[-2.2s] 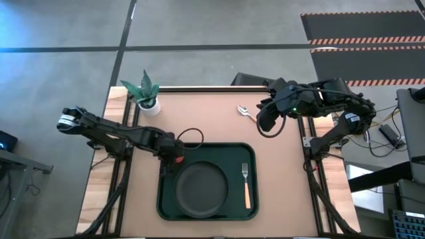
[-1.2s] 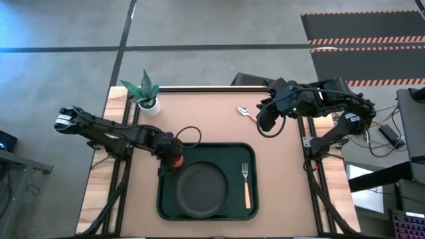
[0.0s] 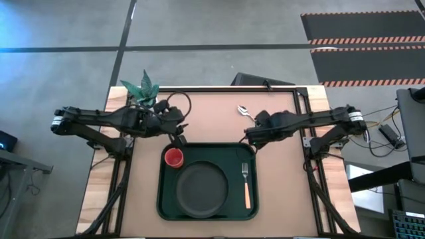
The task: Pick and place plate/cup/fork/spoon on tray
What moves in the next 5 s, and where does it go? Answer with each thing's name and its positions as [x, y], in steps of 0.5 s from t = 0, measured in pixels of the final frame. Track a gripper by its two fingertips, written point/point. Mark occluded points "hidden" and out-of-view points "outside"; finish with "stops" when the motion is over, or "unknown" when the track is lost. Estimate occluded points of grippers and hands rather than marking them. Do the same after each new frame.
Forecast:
robot's left gripper: [185, 118]/[187, 123] [166, 112]/[169, 116] [158, 113]/[161, 117] stops
robot's right gripper: [266, 130]/[269, 127] [259, 134]/[262, 132] [246, 118]/[248, 117] [250, 115]/[254, 113] [255, 122]/[260, 120] [251, 119]/[255, 117] [245, 120]/[249, 117] [245, 112]/[249, 108] [248, 120]/[251, 117] stops

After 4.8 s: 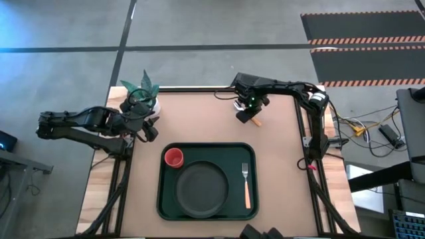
spoon with orange handle: [248, 114] [247, 115] [247, 127] [244, 168] [233, 185] [235, 187] stops
robot's right gripper: [249, 121]/[250, 120] [249, 110]/[250, 110] [247, 131]/[248, 131] [241, 176]/[242, 176] [230, 191]/[231, 191] [239, 197]/[240, 197] [241, 196]/[242, 196] [238, 197]/[239, 197] [236, 193]/[237, 193] stops

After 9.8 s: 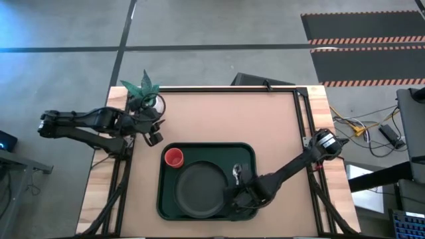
red cup: [174, 158] [174, 158] [174, 158] [174, 158] [178, 153] [181, 148] [186, 143] stops
spoon with orange handle: [237, 186] [237, 186] [237, 186] [237, 186] [241, 179] [245, 171] [247, 169] [248, 166] stops
dark green tray: [208, 181] [208, 181] [208, 181] [208, 181] [212, 175] [216, 170] [219, 165] stops
black plate: [201, 189] [201, 189] [201, 189] [201, 189] [206, 183] [210, 177] [213, 173] stops
fork with orange handle: [246, 186] [246, 186] [246, 186] [246, 186] [250, 179] [253, 171] [256, 169] [256, 167] stops
robot's left gripper: [162, 114]/[164, 119] [162, 114]/[164, 119] [156, 114]/[159, 119] [151, 113]/[154, 118] [154, 115]/[157, 119] [157, 117]/[160, 121] [155, 115]/[158, 120] stops
robot's right gripper: [234, 192]/[239, 191] [232, 164]/[235, 162] [227, 145]/[227, 145] [236, 155]/[236, 155] [241, 149]/[241, 149] [242, 141]/[242, 141] [248, 141]/[248, 141] [248, 141]/[248, 140] [245, 134]/[245, 134] [245, 137]/[245, 137] [244, 141]/[244, 141]

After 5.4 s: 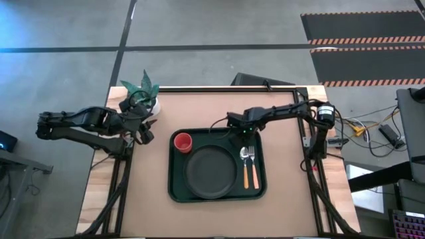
robot's left gripper: [154, 115]/[156, 119] [151, 116]/[154, 120] [148, 130]/[149, 130] [160, 147]/[160, 147] [163, 151]/[163, 151] [170, 151]/[170, 151] [172, 150]/[172, 150] [174, 148]/[174, 148] [177, 149]/[177, 149] [177, 153]/[177, 153] [175, 158]/[175, 158]
robot's right gripper: [244, 141]/[244, 141] [243, 133]/[243, 133] [241, 107]/[241, 107] [241, 110]/[241, 110] [236, 115]/[236, 115] [236, 115]/[236, 115] [236, 115]/[236, 115] [236, 115]/[236, 115] [236, 115]/[236, 115] [258, 126]/[258, 126] [277, 145]/[277, 145]

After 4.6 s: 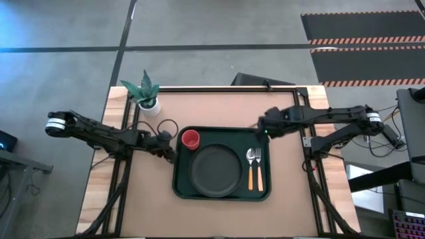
robot's right gripper: [268, 130]/[268, 130] [278, 150]/[278, 150] [271, 158]/[271, 158] [268, 154]/[269, 154] [274, 153]/[274, 153] [271, 151]/[271, 150] [264, 143]/[264, 143] stops

